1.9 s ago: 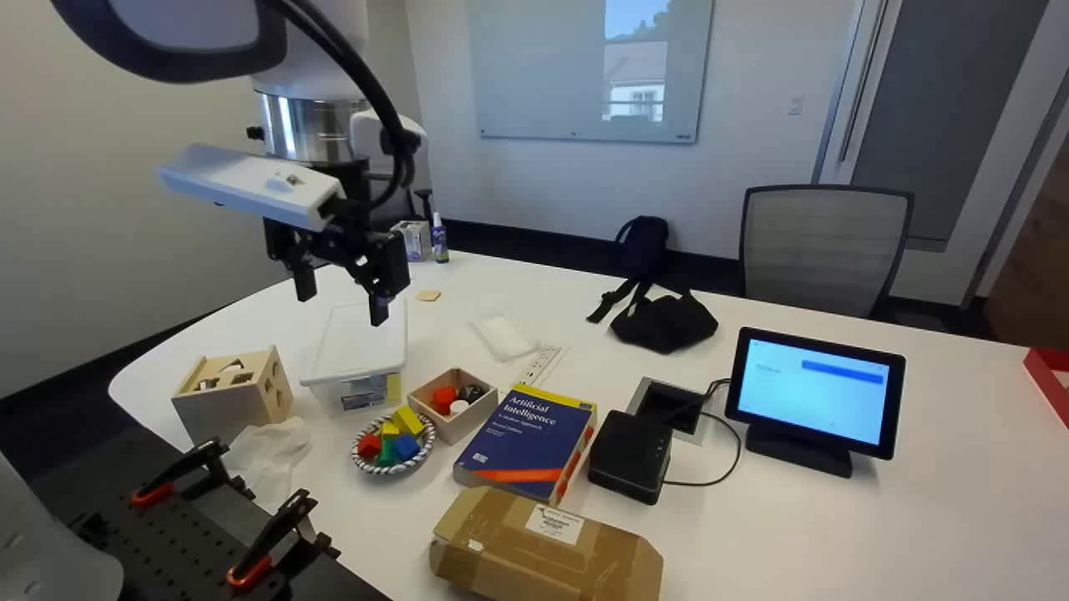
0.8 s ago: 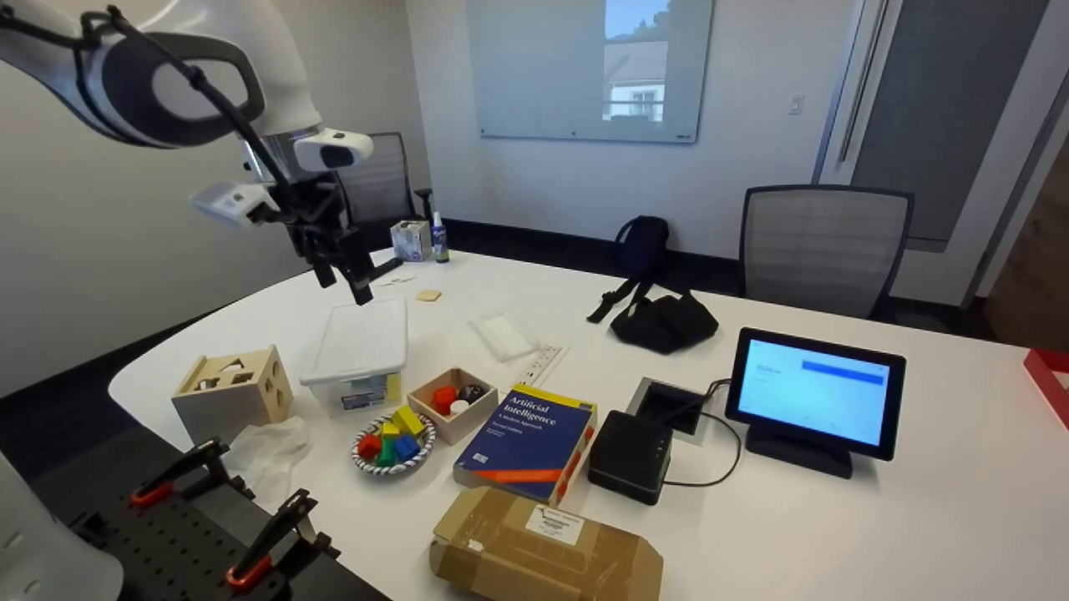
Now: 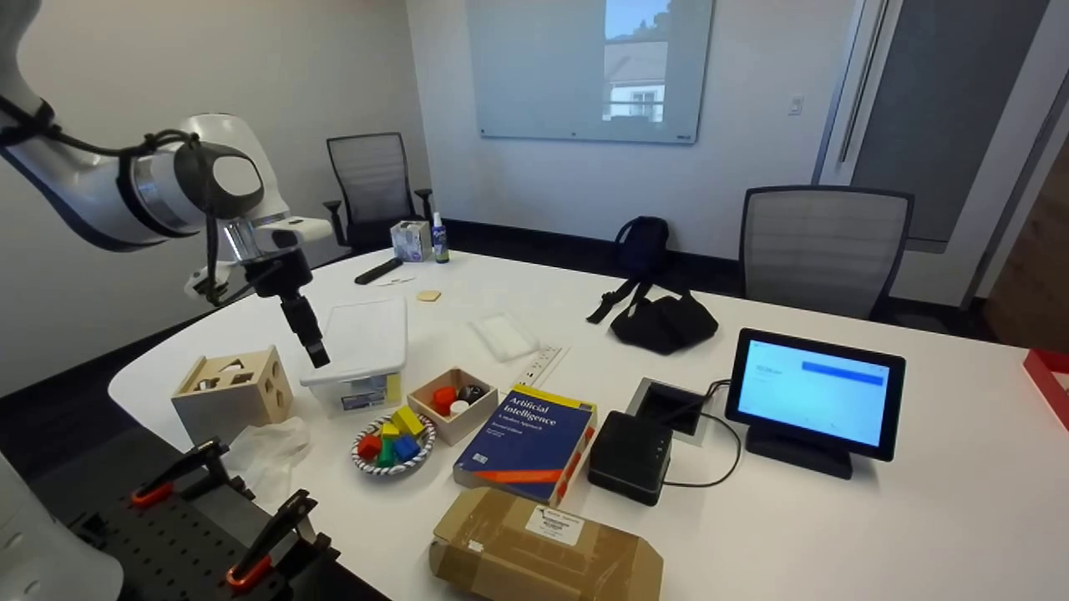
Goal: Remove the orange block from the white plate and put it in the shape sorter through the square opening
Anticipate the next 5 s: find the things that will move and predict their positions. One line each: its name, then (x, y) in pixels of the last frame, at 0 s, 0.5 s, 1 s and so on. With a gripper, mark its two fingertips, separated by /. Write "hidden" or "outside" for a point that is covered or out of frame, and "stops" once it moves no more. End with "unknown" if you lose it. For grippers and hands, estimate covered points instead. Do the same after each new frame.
orange block: (369, 446) (369, 446) (369, 446) (369, 446) (369, 446) (369, 444) (375, 442) (380, 442) (376, 438) (344, 421) (312, 404)
gripper: (325, 362)/(315, 348) (318, 405)/(312, 389) (345, 422)/(340, 405) (357, 432)/(352, 415) (360, 445)/(355, 427) (367, 446)/(362, 430) (367, 450)/(364, 437) (371, 453)/(370, 447) (373, 450)/(373, 445) (368, 423)/(367, 417) (325, 407)/(320, 401)

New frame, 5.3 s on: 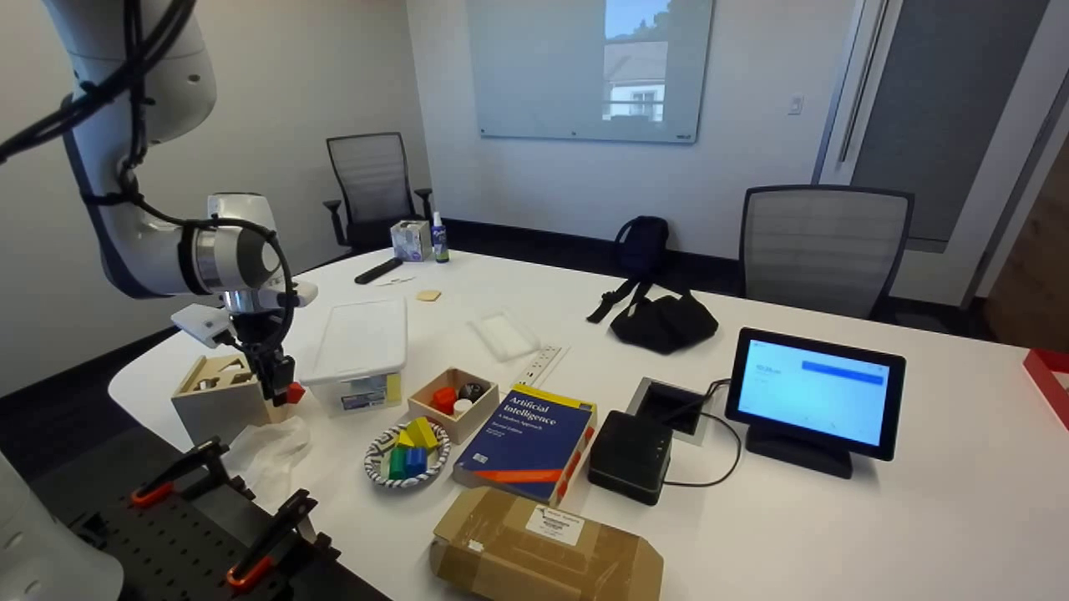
orange block: (291, 392) (264, 365) (238, 337) (221, 326) (216, 330) (222, 338) (224, 350) (228, 358) (232, 363) (236, 367) (241, 368)
gripper: (284, 403)/(275, 397) (253, 358)/(240, 353) (235, 334)/(219, 329) (215, 333)/(196, 328) (220, 333)/(199, 331) (222, 340)/(202, 340) (229, 350)/(209, 351) (236, 357)/(216, 359) (240, 360)/(220, 362) (239, 364)/(220, 367) (250, 365)/(231, 368)

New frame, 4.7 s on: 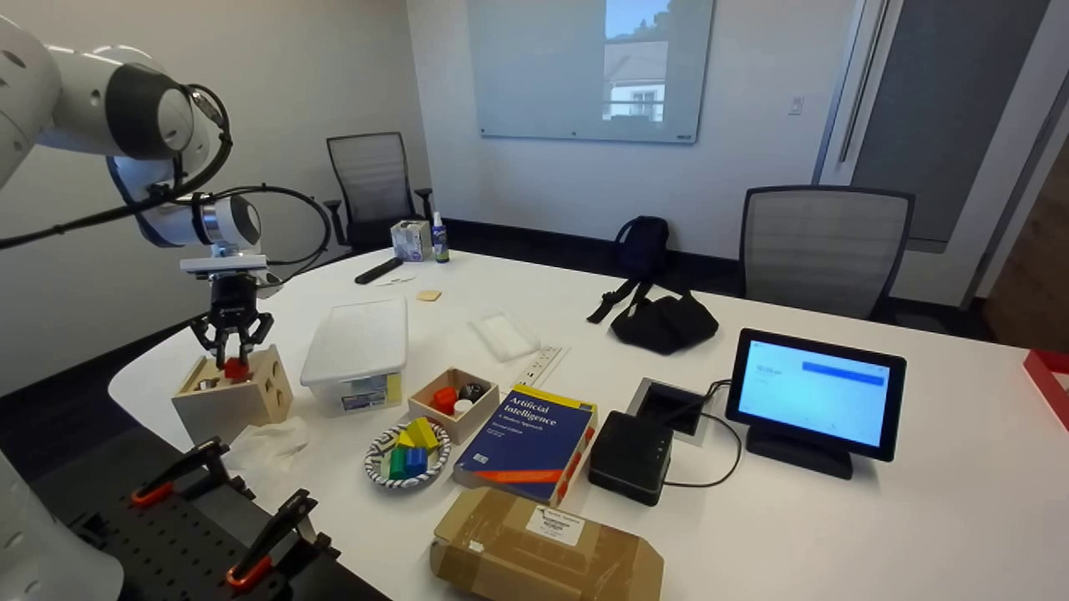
gripper: (242, 365)/(222, 368) (251, 364)/(232, 368) (251, 363)/(232, 367) (247, 365)/(228, 368) (247, 367)/(228, 370) (247, 368)/(228, 372) (245, 373)/(226, 376) (244, 374)/(225, 377) (244, 380)/(223, 383) (259, 370)/(213, 376) (274, 336)/(227, 341)

